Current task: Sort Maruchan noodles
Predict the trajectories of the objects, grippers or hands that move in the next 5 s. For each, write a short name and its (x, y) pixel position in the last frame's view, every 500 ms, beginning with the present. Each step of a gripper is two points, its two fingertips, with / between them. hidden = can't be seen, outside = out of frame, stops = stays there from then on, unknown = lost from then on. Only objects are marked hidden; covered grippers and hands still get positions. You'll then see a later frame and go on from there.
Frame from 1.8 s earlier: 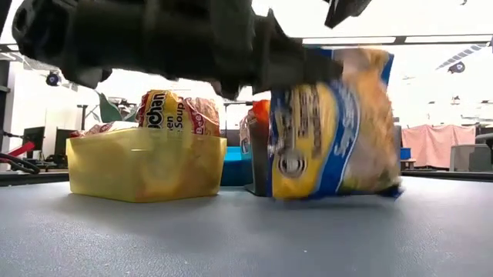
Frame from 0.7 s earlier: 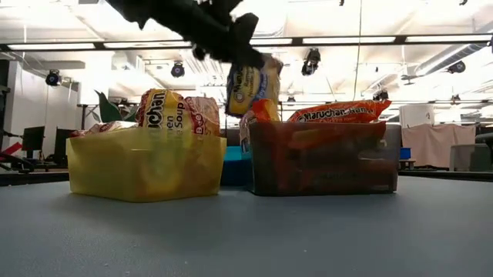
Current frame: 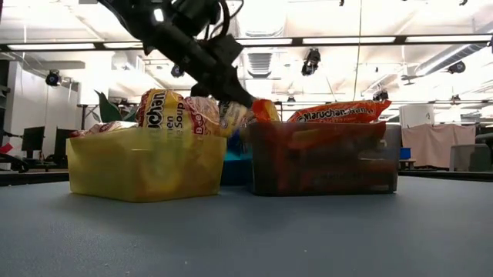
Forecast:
blue and yellow soy sauce ramen packet: (243, 125) (243, 132) (243, 142) (243, 151) (243, 155) stops
blue and yellow soy sauce ramen packet: hidden hidden hidden hidden hidden hidden hidden hidden hidden (488, 201) (460, 198)
robot's left gripper: (248, 102)/(248, 102) (246, 115)/(247, 114) (236, 116)/(241, 116) (232, 118)/(235, 121) (231, 141)/(231, 141) (228, 147)/(228, 147) (237, 67)/(237, 67) outside outside outside outside
robot's right gripper: outside outside outside outside (358, 2)/(353, 12) outside/(350, 9) outside outside outside (392, 11)/(391, 14) outside

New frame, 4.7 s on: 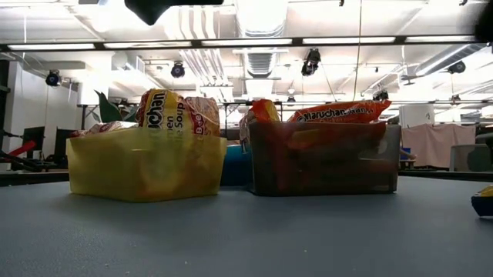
blue and yellow soy sauce ramen packet: (488, 201) (441, 196) (395, 190) (384, 188) (381, 185) (378, 181) (374, 176) (367, 171) (364, 170) (359, 156) (358, 31)
robot's left gripper: outside outside outside (303, 68)/(303, 68) (310, 163)/(310, 163) (299, 176)/(299, 176) (297, 179)/(297, 179) (300, 177)/(300, 177) (302, 176)/(302, 176) (262, 85)/(262, 85) (207, 13)/(207, 13)
robot's right gripper: outside outside (451, 98)/(449, 100) (462, 162)/(461, 163) (462, 149)/(461, 178) (403, 114)/(406, 171) (375, 117)/(367, 190) (345, 133)/(341, 176) (332, 157)/(331, 178) (335, 137)/(332, 155) (337, 38)/(330, 65)

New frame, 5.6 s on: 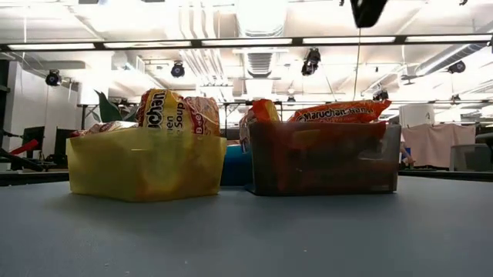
robot's left gripper: outside outside outside outside outside outside (146, 11)/(146, 11) (136, 45)/(136, 45) (121, 57)/(121, 57) (115, 77)/(115, 77) (112, 75)/(112, 75)
robot's right gripper: outside (274, 50)/(281, 54) (257, 101)/(265, 102) (251, 124)/(259, 122) (242, 125)/(258, 122) (270, 80)/(285, 75) (288, 34)/(285, 47) (330, 41)/(322, 53) (367, 54)/(356, 66) (378, 48)/(362, 62) (388, 40)/(371, 51)

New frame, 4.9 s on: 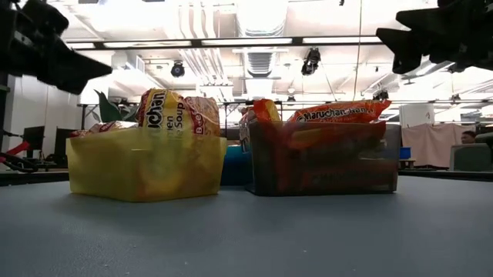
robot's left gripper: (111, 68)/(111, 68) (116, 77)/(116, 77) stops
robot's right gripper: (388, 34)/(371, 46) (383, 48)/(368, 58) stops

